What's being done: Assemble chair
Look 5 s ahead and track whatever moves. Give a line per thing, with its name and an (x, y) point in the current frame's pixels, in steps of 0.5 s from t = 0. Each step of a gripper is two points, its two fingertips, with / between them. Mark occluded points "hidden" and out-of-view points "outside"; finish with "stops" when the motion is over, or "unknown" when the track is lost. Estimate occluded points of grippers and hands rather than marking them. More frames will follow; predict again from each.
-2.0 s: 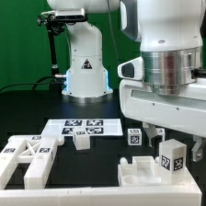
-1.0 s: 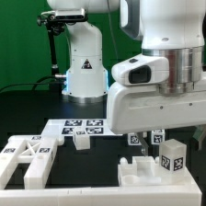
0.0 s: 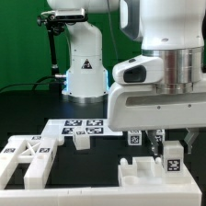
robot gripper: (160, 155)/(186, 154) (158, 151)/(183, 158) (157, 147)/(186, 162) (152, 148)/(197, 162) (152, 152)/(198, 157) (151, 156)/(199, 152) (157, 156)/(192, 152) (161, 155)/(186, 154) (157, 152)/(186, 158) (154, 151)/(193, 160) (151, 150)/(200, 162)

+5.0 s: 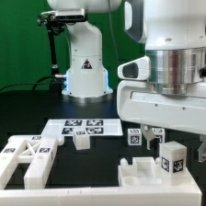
white chair leg: (173, 164) (173, 164) (173, 164) (172, 164) (163, 163) (154, 162) (157, 163) stops
white chair seat: (151, 176) (151, 176) (151, 176) (150, 176) (143, 174) (135, 172) (137, 173) stops
robot gripper: (151, 150)/(200, 162) (153, 153)/(197, 158) (157, 156)/(193, 154) (161, 157)/(189, 153) (152, 154)/(177, 155) (136, 150)/(165, 159) (121, 125)/(170, 130) (114, 117)/(162, 119) (85, 121)/(129, 121) (66, 127)/(106, 125) (68, 134)/(108, 131)

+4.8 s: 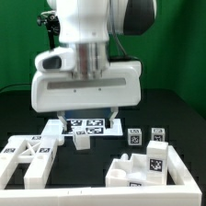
white chair leg: (81, 138) (81, 138) (81, 138) (81, 138) hidden hidden hidden hidden hidden hidden (87, 127)
robot gripper: (69, 131)/(108, 128) (68, 137)/(107, 134) (68, 142)/(106, 139) (70, 141)/(106, 138) (70, 141)/(105, 138) (69, 141)/(104, 138) (69, 140)/(102, 138) (71, 141)/(100, 139) (73, 141)/(90, 140) (76, 135)/(93, 134) (79, 128)/(95, 127)

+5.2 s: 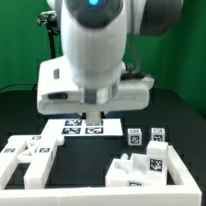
white chair leg: (94, 116) (95, 118) (97, 122) (98, 128) (101, 134) (106, 139) (108, 143) (118, 150) (118, 152) (118, 156) (117, 156)
robot gripper: (85, 119)/(102, 118) (86, 119)/(105, 118) (87, 117)/(107, 116) (87, 118)/(108, 117) (90, 120)/(112, 119) (94, 124)/(118, 123) (97, 128)/(121, 127) (106, 135)/(130, 134) (107, 137)/(130, 137) (106, 141)/(131, 142) (100, 137)/(133, 137)

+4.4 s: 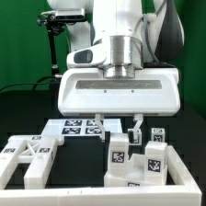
white chair leg: (155, 163) (155, 162) (156, 162) (156, 161) (155, 161) (154, 161) (155, 161) (158, 160) (161, 162) (161, 164) (161, 164)
white chair leg: (118, 156) (117, 156) (116, 157) (115, 157) (114, 157) (113, 157) (113, 157) (116, 157) (119, 157) (121, 157) (121, 157)
white chair seat: (136, 174) (136, 174) (136, 173) (135, 173) (134, 173) (133, 173) (134, 173) (137, 172) (139, 174) stops
robot gripper: (108, 142)/(131, 143) (101, 138)/(133, 138) (94, 134)/(134, 133) (88, 129)/(136, 127) (90, 138)/(131, 136) (96, 145)/(126, 144) (100, 146)/(123, 147) (103, 144)/(123, 149) (104, 142)/(125, 152) (100, 142)/(132, 153) (95, 145)/(139, 149)

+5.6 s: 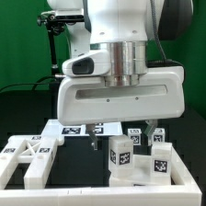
white chair leg: (161, 164) (161, 164) (161, 164) (166, 161) (171, 159) stops
white chair leg: (121, 157) (120, 158) (120, 158) (124, 158) (128, 158) (129, 159) stops
white chair seat: (141, 175) (140, 175) (140, 175) (144, 173) (148, 172) stops
robot gripper: (98, 150)/(147, 146) (104, 150)/(140, 146) (109, 150)/(134, 146) (112, 146)/(134, 148) (117, 143)/(134, 152) (116, 141)/(138, 155) (115, 142)/(143, 156) (114, 146)/(147, 153) (113, 150)/(151, 149) (113, 152)/(150, 148) (115, 151)/(144, 151)

